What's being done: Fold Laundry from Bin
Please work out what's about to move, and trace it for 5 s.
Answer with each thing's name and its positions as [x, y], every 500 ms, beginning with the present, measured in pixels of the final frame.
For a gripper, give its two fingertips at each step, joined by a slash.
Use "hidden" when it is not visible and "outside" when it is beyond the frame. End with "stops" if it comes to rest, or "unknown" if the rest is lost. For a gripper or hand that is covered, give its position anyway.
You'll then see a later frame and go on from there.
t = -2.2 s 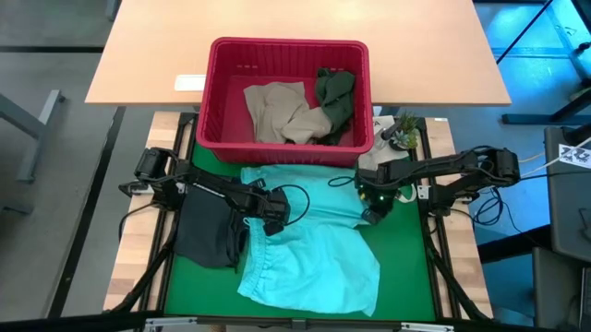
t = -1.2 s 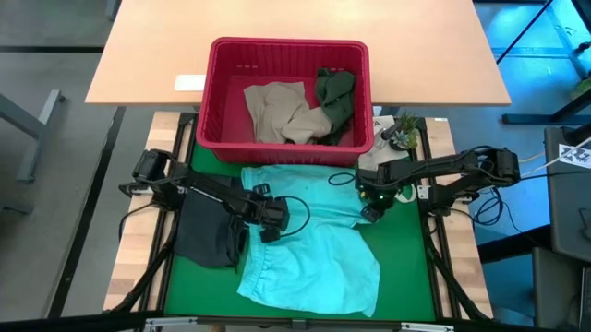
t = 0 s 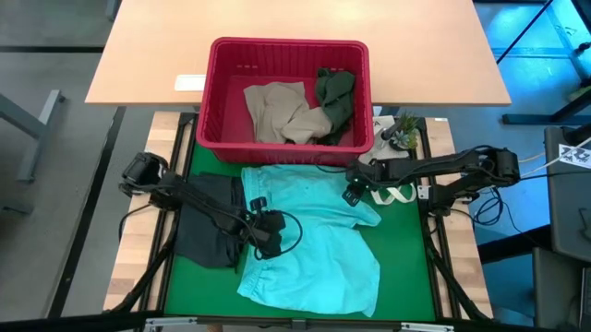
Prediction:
robot's left gripper: [278, 222]/[280, 229] [270, 232]/[272, 240] [266, 236]/[267, 243] [267, 236]/[268, 244] [269, 245]/[270, 253] [268, 246]/[269, 254] [265, 248]/[265, 256] [266, 249]/[266, 257] [269, 251]/[269, 259] stops
robot's right gripper: [349, 186]/[355, 179] [357, 182]/[364, 174] [360, 182]/[366, 175] [360, 189]/[366, 180] [361, 214]/[365, 203] [368, 226]/[372, 217] [373, 224]/[378, 215] [368, 227]/[372, 216] [364, 249]/[368, 238] [363, 260]/[366, 250] [348, 273]/[351, 263]

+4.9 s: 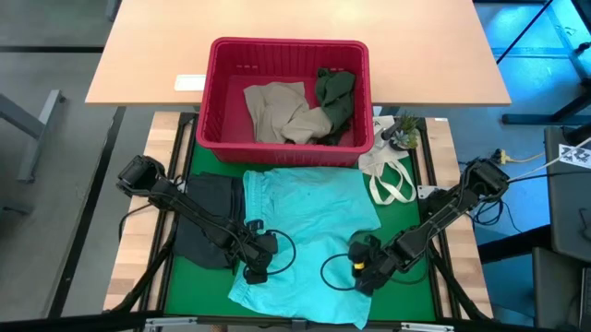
robot's left gripper: [270, 251]/[270, 259] [270, 251]/[270, 259] [270, 252]/[271, 260] [271, 251]/[271, 259] [271, 251]/[271, 259] [271, 251]/[271, 259] [275, 247]/[275, 256] [281, 273]/[279, 281] [265, 298]/[261, 306] [263, 296]/[258, 310] [258, 301]/[250, 317]
robot's right gripper: [349, 274]/[352, 263] [346, 271]/[349, 260] [347, 267]/[347, 266] [361, 253]/[361, 253] [385, 250]/[385, 250] [384, 254]/[388, 247] [387, 257]/[393, 246] [359, 276]/[362, 264] [355, 306]/[354, 293] [355, 330]/[353, 316] [354, 330]/[352, 316]

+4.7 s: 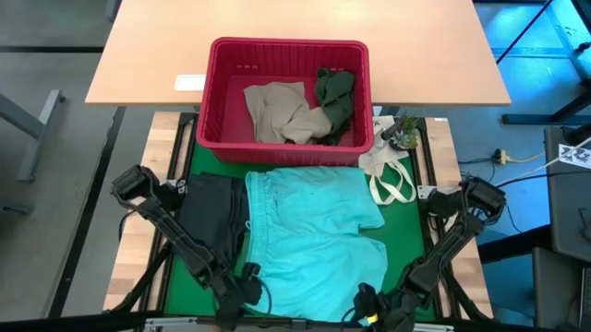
turquoise shorts: [310, 245] [310, 245] [310, 245] [311, 245] [311, 245] [311, 243] [311, 243] [311, 243] [309, 247] [310, 241] [311, 229]
robot's left gripper: [259, 300]/[252, 315] [259, 300]/[251, 315] [259, 300]/[251, 315] [260, 298]/[253, 314] [258, 302]/[250, 317] [254, 293]/[247, 308] [254, 291]/[248, 304] [250, 293]/[250, 294] [245, 303]/[244, 303] [253, 287]/[253, 287] [252, 239]/[252, 240]
robot's right gripper: outside/[350, 321] outside/[356, 316] [361, 324]/[359, 308] [360, 310]/[360, 304] [360, 306]/[360, 305] [359, 305]/[359, 304] [358, 304]/[358, 304] [360, 301]/[360, 301] [367, 312]/[367, 312] [371, 286]/[371, 286] [368, 237]/[368, 237]

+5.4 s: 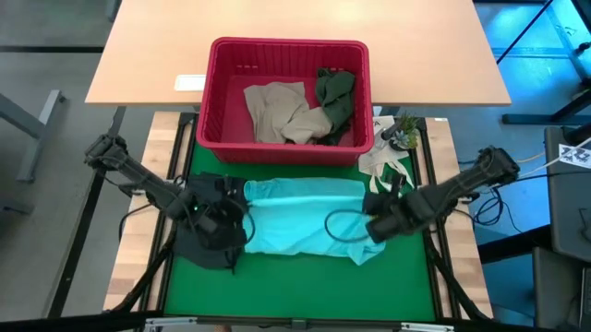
robot's left gripper: [252, 203]/[252, 203] [254, 184]/[254, 185] [255, 181]/[255, 182] [253, 173]/[256, 179] [245, 170]/[250, 182] [244, 171]/[248, 183] [242, 167]/[248, 180] [253, 181]/[260, 193] [250, 167]/[257, 179] [270, 196]/[275, 210] [280, 224]/[283, 238]
robot's right gripper: [375, 198]/[375, 198] [367, 182]/[367, 182] [365, 176]/[365, 174] [364, 176]/[367, 167] [362, 198]/[367, 187] [361, 203]/[366, 192] [362, 203]/[366, 192] [361, 203]/[366, 192] [361, 203]/[366, 193] [361, 220]/[367, 209] [359, 245]/[365, 235]

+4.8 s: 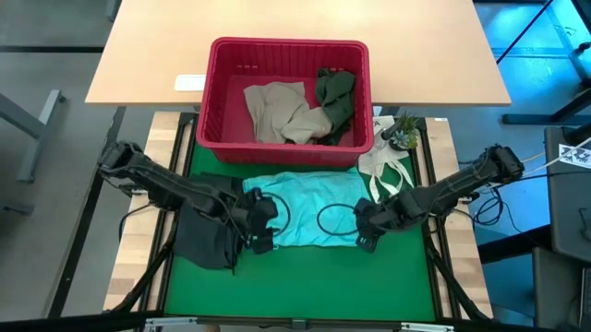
robot's left gripper: [277, 216]/[280, 231] [282, 226]/[285, 241] [278, 228]/[280, 242] stops
robot's right gripper: [361, 234]/[367, 223] [362, 242]/[369, 233] [368, 236]/[369, 235] [379, 233]/[380, 233] [374, 231]/[380, 225] [355, 211]/[363, 204] [360, 203]/[368, 197] [358, 207]/[366, 200] [356, 203]/[363, 196] stops

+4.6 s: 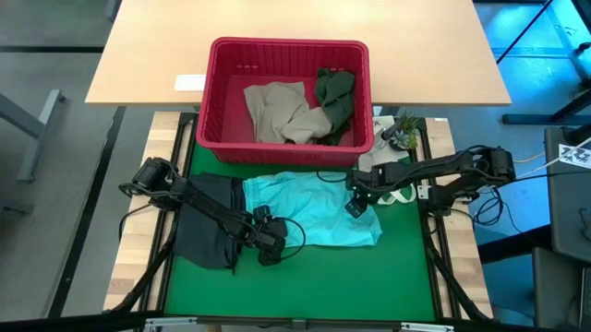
robot's right gripper: [355, 207]/[363, 200] [353, 204]/[360, 196] [353, 207]/[361, 200] [353, 205]/[361, 198] [357, 201]/[357, 200] [365, 191]/[365, 190] [364, 188]/[365, 188] [362, 197]/[366, 194] [369, 195]/[375, 187] [342, 190]/[347, 181] [346, 192]/[351, 185]

